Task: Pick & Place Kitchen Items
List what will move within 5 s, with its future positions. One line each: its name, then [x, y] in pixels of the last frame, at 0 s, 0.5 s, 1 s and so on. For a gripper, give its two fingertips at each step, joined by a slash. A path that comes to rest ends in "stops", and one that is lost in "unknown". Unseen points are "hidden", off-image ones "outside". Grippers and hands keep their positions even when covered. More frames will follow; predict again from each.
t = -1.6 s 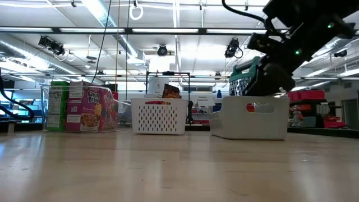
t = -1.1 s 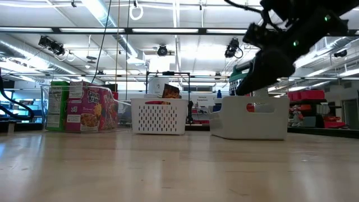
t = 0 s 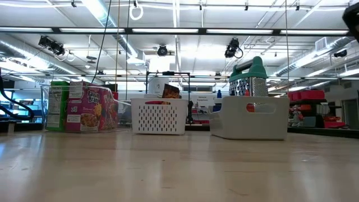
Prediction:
dark kitchen utensil: hidden hidden hidden hidden hidden hidden hidden hidden [346, 89] [345, 71] [353, 60]
robot's right gripper: outside outside outside outside [339, 127]/[316, 122] outside outside outside outside outside outside

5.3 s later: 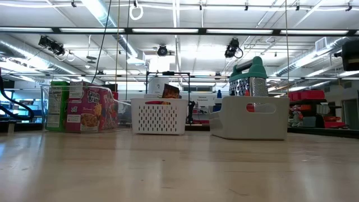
dark kitchen utensil: [353, 56] hidden hidden hidden [297, 83] [260, 87] [256, 89] hidden hidden hidden hidden
robot's right gripper: outside outside outside outside/[346, 136] [244, 87]/[241, 80] [231, 102]/[232, 98] [233, 103]/[232, 95] [277, 53]/[265, 58] outside outside outside

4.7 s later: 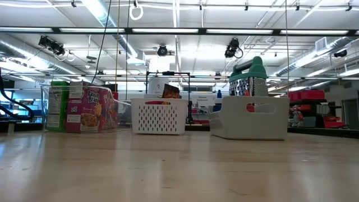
robot's left gripper: outside outside outside outside outside outside outside outside [111, 2]/outside [93, 5]/[92, 2] [85, 12]/[81, 7]
robot's right gripper: outside outside outside [280, 90]/[277, 87] [224, 99]/[226, 98] [222, 93]/[226, 90] [237, 28]/[238, 31] [272, 4]/[269, 6] [313, 13]/[301, 18] [321, 18]/[307, 22] [309, 39]/[298, 42]

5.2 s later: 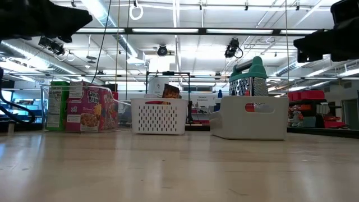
robot's left gripper: [90, 16]/[86, 12] [96, 34]/[93, 30] [97, 46]/[94, 43] stops
robot's right gripper: [305, 40]/[294, 43] [307, 43]/[295, 47] [297, 60]/[287, 62] [284, 65]/[278, 66] stops

